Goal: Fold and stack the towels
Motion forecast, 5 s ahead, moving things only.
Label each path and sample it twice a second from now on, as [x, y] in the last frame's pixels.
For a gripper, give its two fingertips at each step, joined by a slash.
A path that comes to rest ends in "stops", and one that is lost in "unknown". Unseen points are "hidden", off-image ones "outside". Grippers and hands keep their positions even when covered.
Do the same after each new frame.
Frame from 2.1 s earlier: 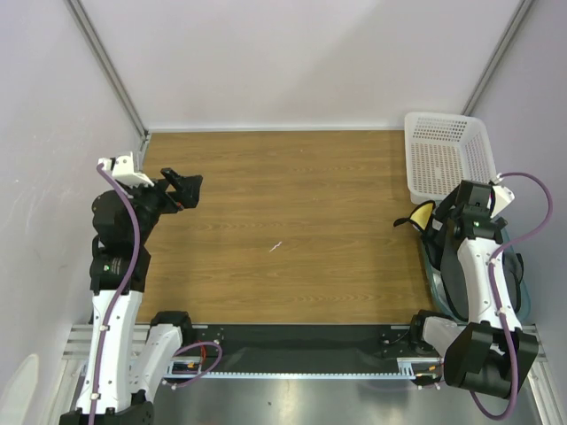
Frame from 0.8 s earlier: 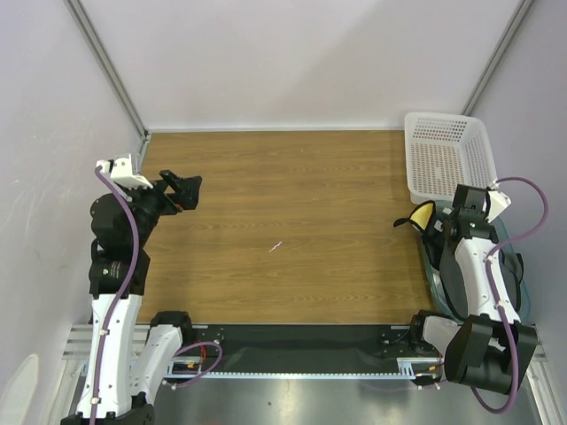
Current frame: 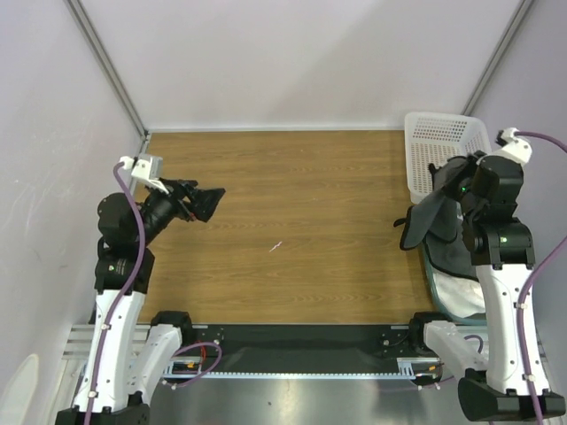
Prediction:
blue and grey towel: [434, 204] [369, 192] [340, 190] [336, 195] [332, 200] [333, 199] [330, 201] [322, 205] [287, 211] [233, 217] [254, 231]
robot's left gripper: [198, 181]/[224, 188] [270, 206]/[286, 221] [302, 197]/[321, 208] [297, 172]/[315, 170] [303, 168]/[314, 160] [311, 172]/[318, 162] [316, 163]/[316, 162] [295, 156]/[295, 156] [247, 171]/[247, 171] [195, 164]/[195, 164] [260, 195]/[260, 195]
robot's right gripper: [451, 170]/[451, 170] [375, 153]/[375, 153] [336, 157]/[336, 157] [336, 165]/[336, 165] [335, 167]/[335, 167] [335, 168]/[335, 168] [334, 170]/[334, 170] [330, 177]/[330, 177] [285, 190]/[285, 190] [238, 183]/[238, 183] [280, 230]/[292, 230]

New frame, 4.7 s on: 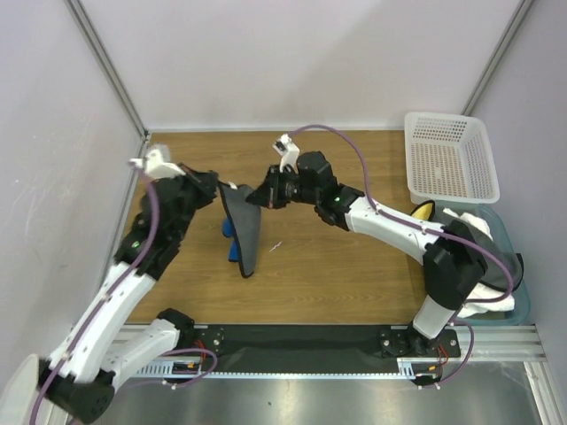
blue and grey towel: [241, 227] [261, 233] [299, 237] [313, 239] [316, 240] [316, 240] [316, 240] [316, 240] [316, 240] [309, 240] [300, 242]
robot's left gripper: [216, 173]/[216, 173] [274, 190]/[274, 190] [338, 189]/[338, 189] [314, 179]/[342, 176] [268, 210]/[292, 212] [266, 228]/[285, 228] [261, 230]/[273, 227] [265, 229]/[274, 227] [271, 226]/[271, 226] [254, 236]/[254, 236] [236, 266]/[236, 266]
robot's right gripper: [249, 199]/[249, 199] [296, 224]/[317, 224] [364, 216]/[389, 223] [365, 225]/[390, 233] [346, 234]/[370, 239] [348, 223]/[367, 227] [348, 220]/[366, 224] [343, 216]/[361, 219] [352, 220]/[354, 220] [362, 206]/[362, 206] [345, 194]/[345, 194]

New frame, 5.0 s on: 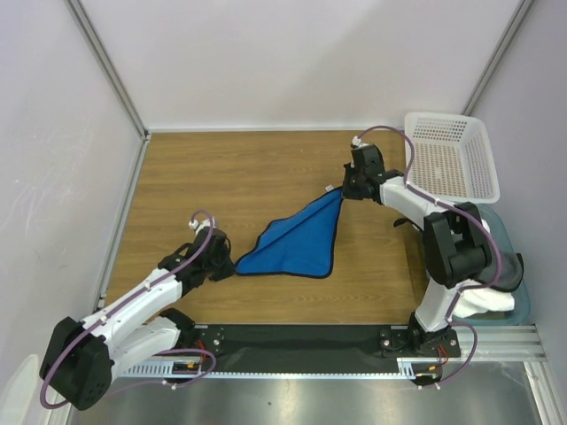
blue and grey towel: [299, 242] [293, 239] [290, 238] stops
robot's left gripper: [235, 269]/[235, 269] [232, 272]/[235, 271] [228, 223]/[255, 215] [255, 201]/[271, 197] [261, 201]/[269, 198] [258, 198]/[265, 195] [256, 195]/[263, 192] [255, 194]/[262, 191] [242, 181]/[262, 175] [229, 246]/[250, 238] [230, 271]/[243, 263]
robot's right gripper: [344, 194]/[344, 194] [331, 198]/[333, 198] [323, 183]/[350, 184] [326, 233]/[340, 235] [319, 245]/[321, 245] [321, 252]/[322, 253] [326, 261]/[327, 261] [329, 264]/[330, 264] [319, 204]/[332, 206] [330, 208]/[348, 212] [334, 255]/[349, 262]

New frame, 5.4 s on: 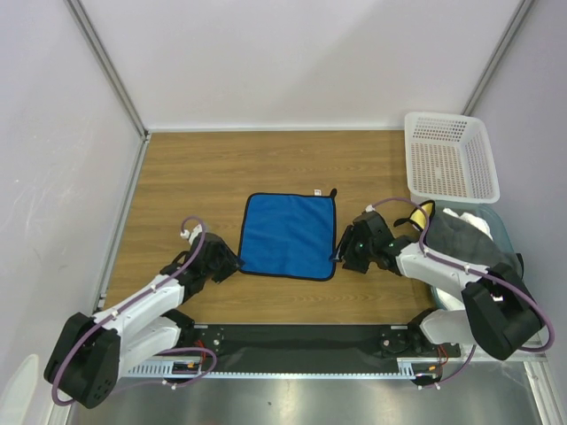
blue and grey towel: [288, 236] [288, 236] [288, 236] [287, 237] [286, 236] [286, 227] [287, 218] [288, 215] stops
robot's left gripper: [234, 269]/[243, 263] [238, 267]/[239, 266] [238, 267]/[238, 267] [237, 268]/[237, 268] [231, 267]/[231, 267] [231, 250]/[231, 250] [233, 231]/[233, 231] [239, 218]/[239, 218] [242, 216]/[242, 216] [241, 211]/[241, 211] [241, 198]/[241, 198]
robot's right gripper: [330, 259]/[343, 265] [329, 262]/[340, 268] [325, 266]/[335, 272] [325, 272]/[331, 275] [332, 277]/[332, 277] [334, 259]/[334, 259] [332, 228]/[332, 228] [337, 220]/[337, 220] [334, 220]/[334, 220] [332, 209]/[332, 209] [333, 200]/[333, 200]

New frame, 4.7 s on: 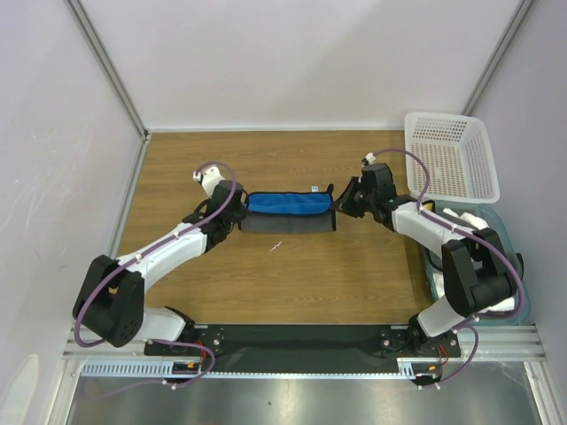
robot's right gripper: [332, 206]/[332, 206] [336, 203]/[336, 203] [340, 204]/[340, 204] [337, 195]/[337, 195] [334, 191]/[334, 191] [338, 201]/[338, 201] [337, 198]/[337, 198] stops

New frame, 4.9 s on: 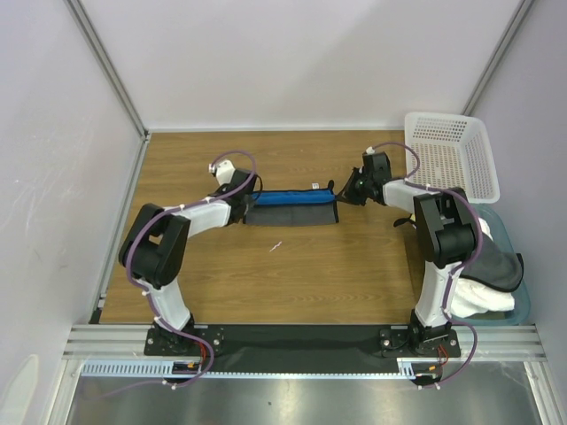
blue and grey towel: [291, 207] [292, 206] [292, 206] [292, 206] [292, 206] [292, 206] [291, 203] [289, 198] [291, 196] [297, 194] [303, 191]
robot's left gripper: [244, 202]/[244, 202] [233, 195]/[249, 186] [243, 197]/[265, 184] [260, 205]/[280, 191] [259, 215]/[279, 201] [259, 215]/[279, 201] [259, 215]/[278, 201] [259, 215]/[278, 201] [261, 216]/[281, 204] [280, 220]/[303, 214] [294, 225]/[317, 223]
robot's right gripper: [338, 198]/[338, 198] [330, 183]/[344, 191] [317, 184]/[332, 195] [307, 188]/[320, 202] [304, 173]/[316, 187] [292, 190]/[305, 205] [292, 182]/[303, 197] [287, 155]/[296, 171] [282, 148]/[294, 161] [307, 185]/[324, 193] [310, 176]/[324, 181]

